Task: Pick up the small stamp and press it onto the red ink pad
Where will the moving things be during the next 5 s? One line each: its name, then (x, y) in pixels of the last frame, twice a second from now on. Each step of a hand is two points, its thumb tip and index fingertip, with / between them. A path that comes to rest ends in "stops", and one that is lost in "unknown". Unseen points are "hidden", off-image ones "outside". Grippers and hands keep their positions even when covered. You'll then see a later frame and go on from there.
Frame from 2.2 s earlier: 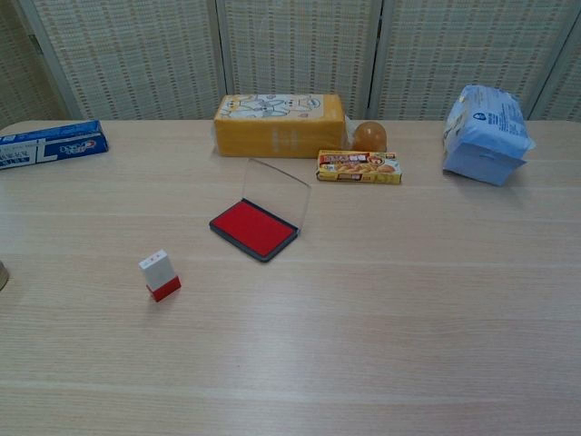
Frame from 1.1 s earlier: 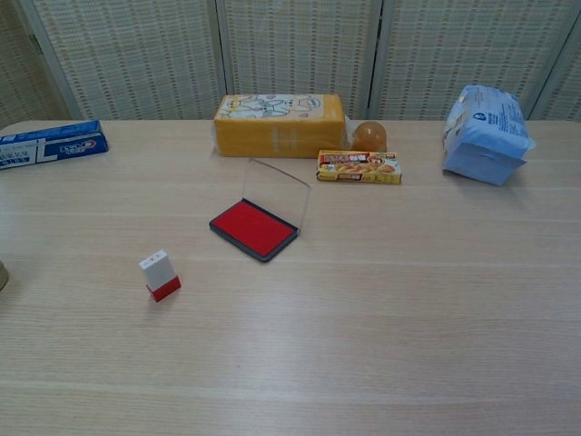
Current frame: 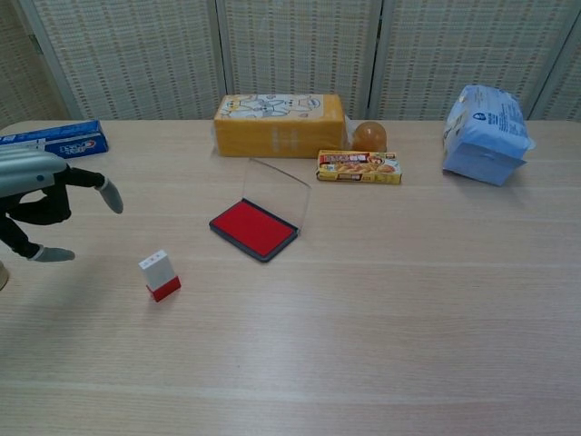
small white and red stamp: (160, 276) (160, 276) (160, 276) (160, 276) (160, 276) (159, 277) (157, 279) (153, 274) (158, 243) (165, 207) (184, 207)
silver and black robot hand: (73, 255)/(120, 211) (104, 267)/(147, 231) (121, 271)/(161, 239) (133, 276)/(170, 247) (138, 281)/(172, 255) (143, 287)/(172, 262) (146, 287)/(170, 263) (143, 282)/(164, 257) (148, 251)/(167, 226) (157, 214)/(172, 189) (178, 213)/(192, 191)

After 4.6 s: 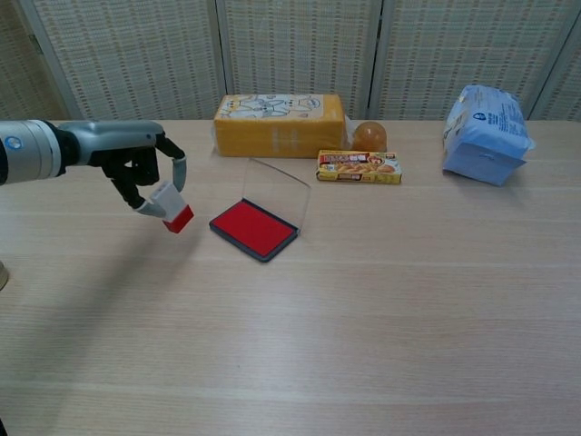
small white and red stamp: (171, 207) (188, 207) (210, 204) (231, 203) (248, 210) (255, 212) (258, 216) (257, 220) (252, 218) (229, 218) (200, 246)
silver and black robot hand: (164, 214)/(178, 190) (182, 213)/(195, 191) (204, 209)/(218, 187) (226, 207)/(240, 186) (244, 216)/(258, 195) (251, 218)/(264, 198) (254, 221)/(268, 201) (254, 225)/(269, 207) (247, 223)/(262, 203) (223, 226)/(239, 202) (192, 254)/(208, 230)

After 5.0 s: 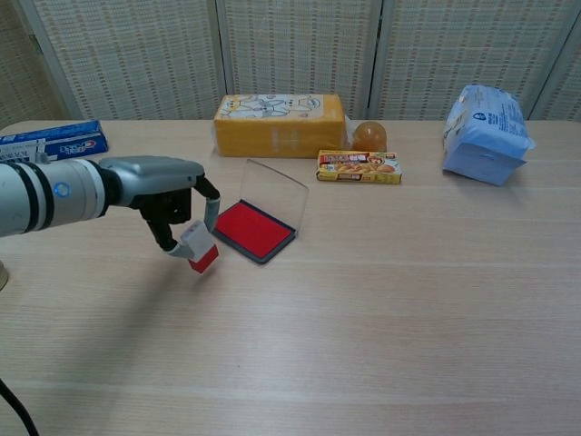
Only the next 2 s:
silver and black robot hand: (192, 254)/(208, 230) (195, 258)/(212, 233) (193, 263)/(210, 238) (190, 267)/(228, 214) (168, 253)/(209, 175)

